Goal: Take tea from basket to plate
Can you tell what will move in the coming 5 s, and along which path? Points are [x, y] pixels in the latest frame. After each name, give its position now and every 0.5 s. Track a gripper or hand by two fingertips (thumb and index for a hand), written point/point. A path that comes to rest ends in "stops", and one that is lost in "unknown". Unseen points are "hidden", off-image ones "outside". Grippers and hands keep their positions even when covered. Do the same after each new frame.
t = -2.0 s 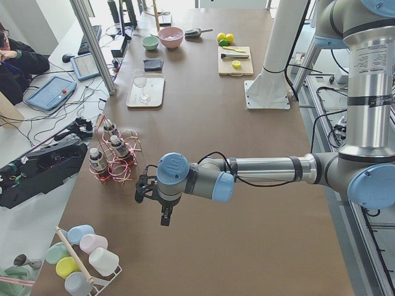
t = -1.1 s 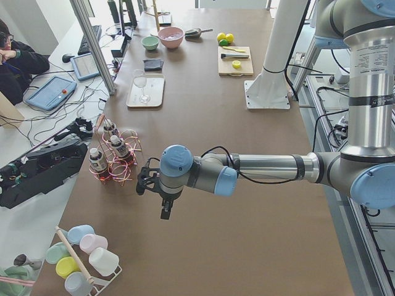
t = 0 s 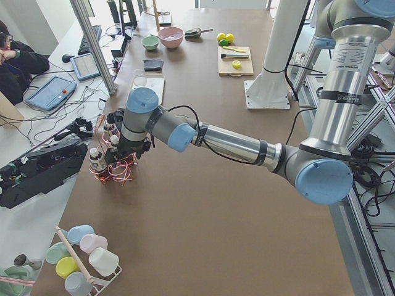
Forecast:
copper wire basket: [117, 155] [117, 155] [117, 155] [117, 155] [117, 155] [117, 155] [117, 155] [117, 155] [117, 153] [119, 150] [131, 136]
tea bottle with white cap: [112, 134] [112, 134] [112, 134] [112, 134] [112, 134] [112, 134] [112, 134] [112, 134] [110, 133] [110, 131] [122, 117]
tea bottle with white cap: [99, 165] [99, 165] [99, 165] [99, 165] [99, 165] [99, 165] [99, 165] [99, 165] [100, 164] [102, 161] [114, 147]
tea bottle with white cap: [122, 151] [122, 151] [122, 151] [122, 151] [122, 151] [122, 151] [122, 151] [122, 151] [123, 149] [125, 146] [137, 132]
robot's left gripper: [116, 168]/[138, 160] [97, 137]/[121, 137] [92, 120]/[115, 122] [92, 114]/[115, 115] [92, 117]/[114, 118] [91, 119]/[112, 120] [90, 121]/[111, 122] [91, 123]/[110, 125] [94, 125]/[104, 125] [93, 119]/[99, 120] [98, 109]/[103, 110]

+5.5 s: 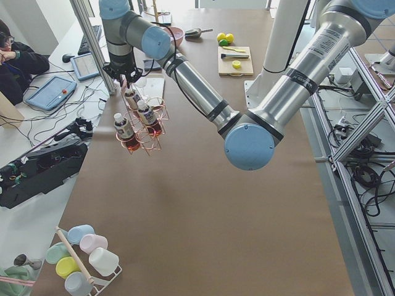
copper wire basket: [143, 121] [155, 125] [170, 117] [186, 103] [194, 94] [197, 90] [199, 89] [202, 87] [204, 85] [206, 85] [207, 84]
tea bottle with white cap: [134, 102] [145, 107] [160, 101] [176, 88] [185, 79] [187, 76] [189, 75] [192, 74] [194, 73] [196, 72] [198, 71]
tea bottle with white cap: [127, 133] [141, 135] [158, 126] [176, 111] [186, 101] [189, 98] [191, 97] [194, 94] [196, 92] [198, 91] [200, 91]
tea bottle with white cap: [149, 118] [163, 120] [178, 112] [193, 98] [201, 89] [203, 86] [205, 85] [208, 83] [210, 82] [212, 81] [213, 80]
human hand on the right: [2, 53]/[1, 60] [2, 53]/[1, 60] [2, 53]/[1, 60] [2, 53]/[1, 60] [2, 53]/[1, 60] [1, 53]/[1, 59] [2, 55]/[1, 61] [4, 59]/[1, 64] [6, 63]/[1, 67] [7, 51]/[2, 53] [7, 39]/[3, 38]
robot's left gripper: [123, 87]/[128, 88] [142, 83]/[147, 84] [163, 81]/[168, 81] [181, 67]/[185, 66] [187, 60]/[191, 60] [191, 58]/[195, 58] [193, 59]/[197, 59] [195, 56]/[199, 56] [200, 52]/[204, 52] stops
robot's right gripper: [213, 2]/outside [213, 2]/outside [213, 2]/outside [213, 2]/outside [213, 2]/outside [212, 2]/outside [211, 0]/outside [208, 2]/outside [206, 4]/outside [204, 7]/[205, 4] [199, 11]/[201, 8]

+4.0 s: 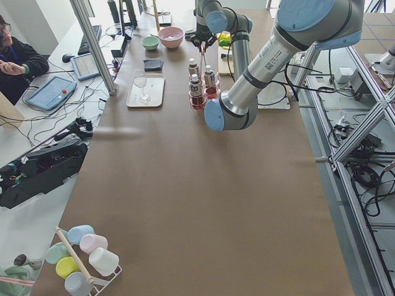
tea bottle with white cap: [194, 73] [196, 72] [198, 71] [199, 70] [199, 70] [199, 70] [199, 70] [200, 70] [199, 69] [198, 67] [191, 60]
human hand on the right: [6, 63]/[1, 67] [7, 51]/[2, 52] [7, 38]/[3, 37] [8, 27]/[4, 22] [7, 27]/[3, 22] stops
robot's right gripper: [206, 4]/outside [203, 8]/[204, 4] [199, 12]/[201, 8] [189, 23]/[194, 20] [185, 42]/[193, 37] [185, 53]/[193, 47] [191, 59]/[197, 54] [194, 62]/[199, 57] [195, 61]/[198, 59] [194, 59]/[197, 56] [190, 47]/[194, 45]

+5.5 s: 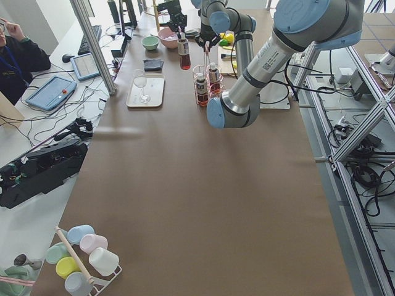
copper wire basket: [208, 83] [199, 83] [190, 83] [182, 83] [171, 98] [154, 113] [136, 128] [126, 140] [120, 149] [120, 151] [119, 154]
tea bottle with white cap: [184, 53] [172, 57] [160, 61] [148, 65] [148, 71] stops
tea bottle with white cap: [202, 90] [193, 91] [183, 91] [174, 93] [163, 110] [145, 125] [124, 139] [112, 151] [105, 160] [104, 162] [102, 165]
tea bottle with white cap: [214, 79] [205, 79] [196, 78] [187, 78] [177, 94] [161, 109] [143, 124] [133, 136] [127, 145] [126, 147] [125, 150]
human hand on the right: [6, 27]/[1, 21] [6, 26]/[1, 20] [6, 26]/[1, 20] [6, 26]/[1, 19] [6, 26]/[1, 20] [8, 26]/[2, 20] [10, 27]/[3, 20] [15, 34]/[10, 27] [19, 41]/[14, 35] [12, 45]/[9, 44] [5, 49]/[3, 54]
robot's left gripper: [204, 52]/[208, 52] [203, 49]/[207, 49] [195, 46]/[199, 46] [176, 50]/[181, 50] [160, 65]/[165, 64] [145, 78]/[150, 78] [120, 94]/[126, 95] [105, 109]/[110, 110] [99, 118]/[104, 120] [96, 124]/[101, 125] [96, 126]/[102, 127]
robot's right gripper: [180, 39]/[183, 37] [160, 40]/[164, 38] [149, 46]/[152, 44] [143, 53]/[146, 51] [144, 59]/[146, 57] [144, 62]/[148, 59] [142, 61]/[149, 55] [153, 59]/[159, 52] [170, 47]/[175, 41] [190, 32]/[190, 26] [202, 17]/[202, 10]

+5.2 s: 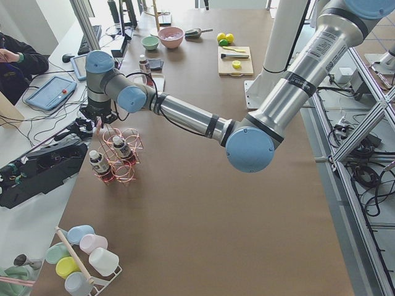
robot's left gripper: [97, 126]/[102, 127] [96, 129]/[102, 131] [96, 130]/[101, 131] [92, 128]/[103, 130] [89, 125]/[105, 130] [100, 125]/[122, 130] [127, 133]/[147, 126] [146, 138]/[158, 122] [163, 167]/[167, 148] [174, 187]/[173, 168] [175, 208]/[175, 188]
robot's right gripper: [207, 11]/[206, 5] [208, 5]/[206, 0] [205, 4]/outside [203, 3]/outside [203, 3]/outside [202, 1]/outside outside outside outside [202, 1]/outside [202, 1]/outside

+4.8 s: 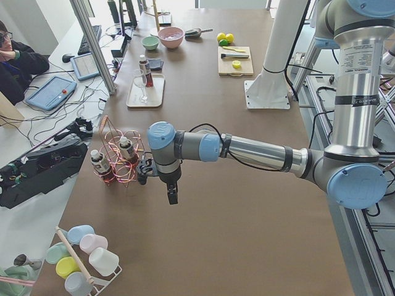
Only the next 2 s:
robot's left gripper: [175, 204]/[174, 184] [178, 209]/[177, 189] [183, 220]/[185, 198] [186, 222]/[186, 200] [185, 219]/[184, 197]

